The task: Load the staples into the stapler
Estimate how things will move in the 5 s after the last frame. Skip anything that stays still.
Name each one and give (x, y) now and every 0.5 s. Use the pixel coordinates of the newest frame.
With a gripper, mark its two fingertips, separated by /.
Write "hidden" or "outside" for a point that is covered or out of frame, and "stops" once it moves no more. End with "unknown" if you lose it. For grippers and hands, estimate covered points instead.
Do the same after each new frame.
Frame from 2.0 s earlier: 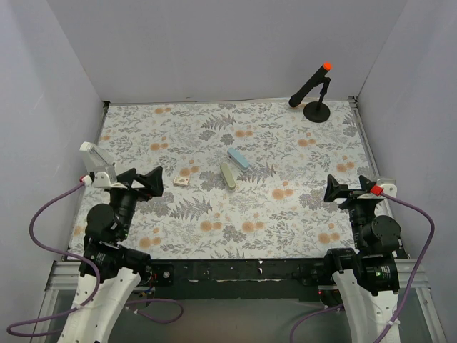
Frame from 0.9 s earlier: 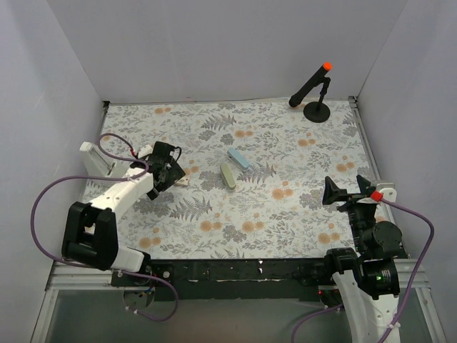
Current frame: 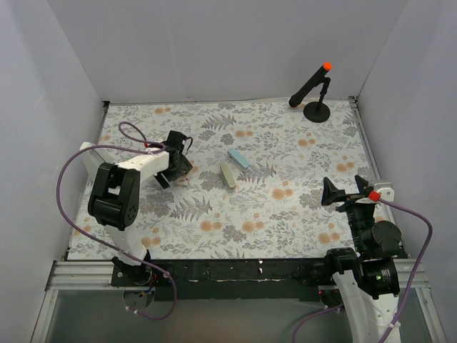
small white staple box sleeve: (181, 182) (182, 183) (186, 191) (204, 210) (215, 217) (218, 215) (219, 212) stops
robot's left gripper: (168, 185)/(184, 174) (172, 186)/(182, 178) (182, 191)/(188, 187) (203, 213)/(211, 209) (214, 220)/(225, 213) (225, 219)/(240, 210) (199, 209)/(212, 198) (206, 210)/(216, 205) (210, 212)/(218, 208) (213, 213)/(217, 211) (215, 213)/(217, 212)
robot's right gripper: (326, 176)/(355, 174) (326, 177)/(354, 175) (326, 177)/(355, 175) (322, 178)/(350, 174) (296, 187)/(317, 182) (272, 212)/(289, 212) (239, 219)/(251, 218) (231, 210)/(239, 210) (230, 210)/(236, 211) stops

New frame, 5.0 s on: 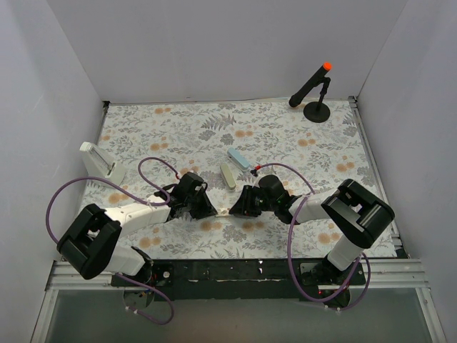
small white staple box sleeve: (222, 212) (223, 212) (224, 212) (225, 212) (225, 212) (226, 213) (227, 214) (228, 214) (231, 214) (233, 216) (237, 222)
robot's left gripper: (215, 213)/(217, 212) (215, 213)/(217, 212) (215, 213)/(217, 212) (214, 215)/(219, 212) (216, 215)/(220, 212) (218, 215)/(222, 212) (220, 216)/(223, 214) (222, 217)/(223, 216) (223, 217)/(224, 216) (224, 218)/(225, 218) (230, 224)/(230, 223)
robot's right gripper: (230, 211)/(233, 211) (231, 211)/(232, 211) (232, 209)/(232, 209) (233, 209)/(233, 209) (235, 210)/(235, 210) (235, 210)/(235, 210) (235, 211)/(235, 211) (236, 211)/(236, 211) (240, 211)/(240, 211) (246, 212)/(246, 212) (256, 213)/(256, 213)

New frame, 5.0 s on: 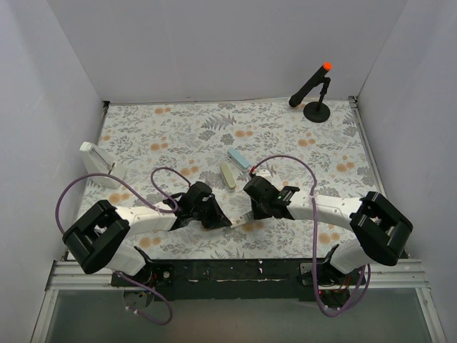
inner tray of staples: (248, 217) (258, 217) stops
robot's left gripper: (230, 224)/(231, 223) (234, 226)/(235, 225) (230, 226)/(238, 221) (212, 196)/(235, 186) (207, 170)/(231, 163) (212, 166)/(229, 161) (215, 168)/(227, 164) (217, 168)/(226, 165) (218, 169)/(225, 167) (216, 160)/(223, 160) (222, 164)/(228, 168)
robot's right gripper: (256, 213)/(256, 213) (267, 214)/(267, 214) (264, 215)/(276, 212) (266, 199)/(290, 195) (289, 194)/(314, 194) (294, 196)/(320, 197) (296, 196)/(320, 197) (295, 197)/(319, 198) (293, 197)/(317, 197) (275, 197)/(298, 194) (253, 201)/(272, 192)

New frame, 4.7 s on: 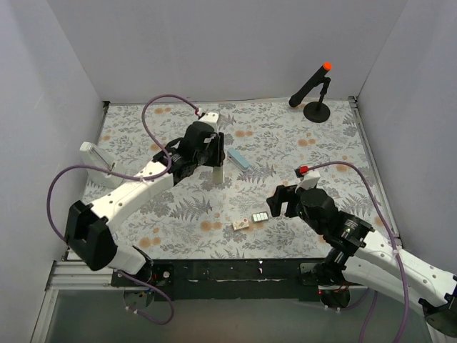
beige stapler: (218, 170) (222, 186) (226, 201) (227, 203) (228, 204) (229, 201) (230, 191) (233, 184) (236, 184) (233, 193) (231, 198)
robot's left gripper: (216, 155)/(224, 156) (224, 173)/(229, 180) (229, 189)/(231, 198) (231, 191)/(232, 200) (231, 193)/(232, 202) (231, 191)/(231, 200) (214, 174)/(216, 181) (199, 169)/(201, 171) (188, 151)/(194, 153) (209, 152)/(219, 179) (238, 181)/(239, 208)
robot's right gripper: (268, 199)/(289, 195) (246, 201)/(261, 186) (236, 209)/(242, 183) (236, 209)/(237, 187) (235, 207)/(236, 190) (236, 202)/(236, 193) (249, 188)/(250, 180) (259, 187)/(260, 180) (261, 185)/(263, 179) (255, 191)/(257, 184) (253, 195)/(254, 188)

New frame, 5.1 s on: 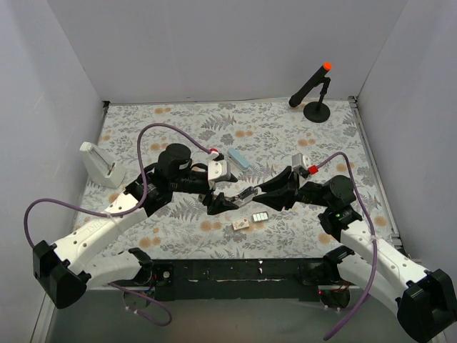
beige stapler: (230, 198) (230, 198) (229, 198) (228, 199) (218, 203) (209, 207) (204, 210) stops
robot's left gripper: (238, 182)/(239, 207) (240, 192)/(240, 203) (241, 197)/(241, 205) (238, 198)/(239, 203) (218, 200)/(219, 205) (206, 211)/(207, 215) (206, 211)/(207, 217) (209, 184)/(218, 208) (172, 151)/(200, 161) (146, 145)/(177, 145) (152, 146)/(182, 147)
robot's right gripper: (253, 196)/(254, 188) (252, 196)/(253, 188) (252, 197)/(252, 189) (252, 201)/(253, 185) (258, 197)/(268, 181) (260, 202)/(270, 188) (260, 205)/(271, 190) (260, 190)/(273, 178) (243, 164)/(259, 154) (233, 155)/(244, 147) (233, 161)/(242, 155)

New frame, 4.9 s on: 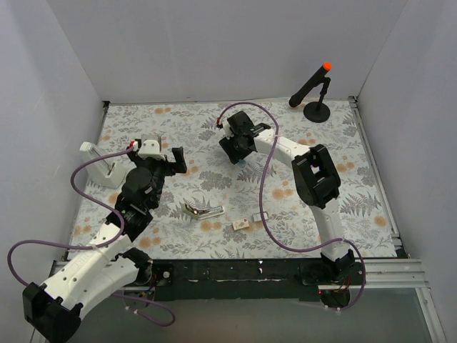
light blue stapler: (237, 156) (243, 165) (242, 172) (241, 189) (237, 192) (235, 193) (235, 193) (235, 193) (234, 194) (235, 191) (232, 197)
robot's left gripper: (152, 146)/(181, 146) (163, 146)/(191, 150) (199, 156)/(217, 178) (221, 179)/(225, 208) (227, 182)/(227, 208) (227, 188)/(227, 202) (227, 189)/(227, 196) (226, 189)/(227, 196) (226, 190)/(227, 197) (217, 185)/(219, 192) (204, 191)/(205, 197)
robot's right gripper: (233, 161)/(242, 155) (241, 165)/(245, 162) (244, 172)/(247, 166) (245, 194)/(245, 187) (240, 197)/(240, 189) (238, 198)/(238, 190) (238, 202)/(237, 187) (232, 192)/(232, 175) (230, 190)/(230, 183) (248, 185)/(248, 176) (263, 195)/(263, 187)

